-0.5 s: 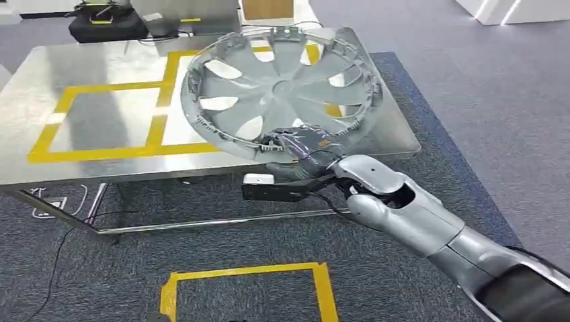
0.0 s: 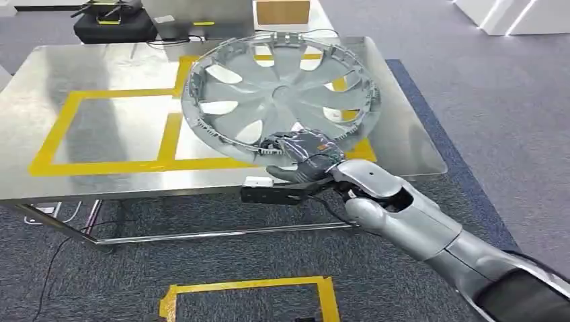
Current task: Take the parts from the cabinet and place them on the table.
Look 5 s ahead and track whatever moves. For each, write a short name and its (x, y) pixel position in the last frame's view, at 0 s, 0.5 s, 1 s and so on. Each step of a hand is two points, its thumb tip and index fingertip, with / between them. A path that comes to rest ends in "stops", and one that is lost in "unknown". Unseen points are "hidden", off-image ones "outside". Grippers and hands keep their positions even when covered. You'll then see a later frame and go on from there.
grey plastic hubcap: (281, 99) (281, 115) (281, 132) (279, 144) (284, 159) (284, 162) (283, 160) (281, 159) (286, 146) (282, 131) (284, 117)
right robot hand: (266, 169)/(262, 143) (268, 181)/(259, 156) (269, 192)/(257, 168) (269, 200)/(256, 178) (260, 202)/(250, 168) (296, 192)/(289, 161) (343, 180)/(340, 155) (391, 168)/(391, 149) (402, 167)/(403, 149) (404, 169)/(405, 151) (406, 172)/(406, 155)

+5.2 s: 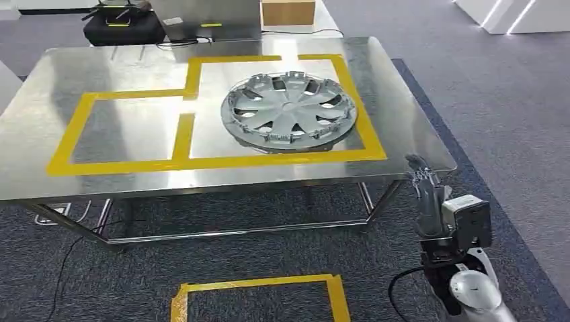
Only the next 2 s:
grey plastic hubcap: (289, 111) (287, 100) (292, 86) (292, 74) (291, 62)

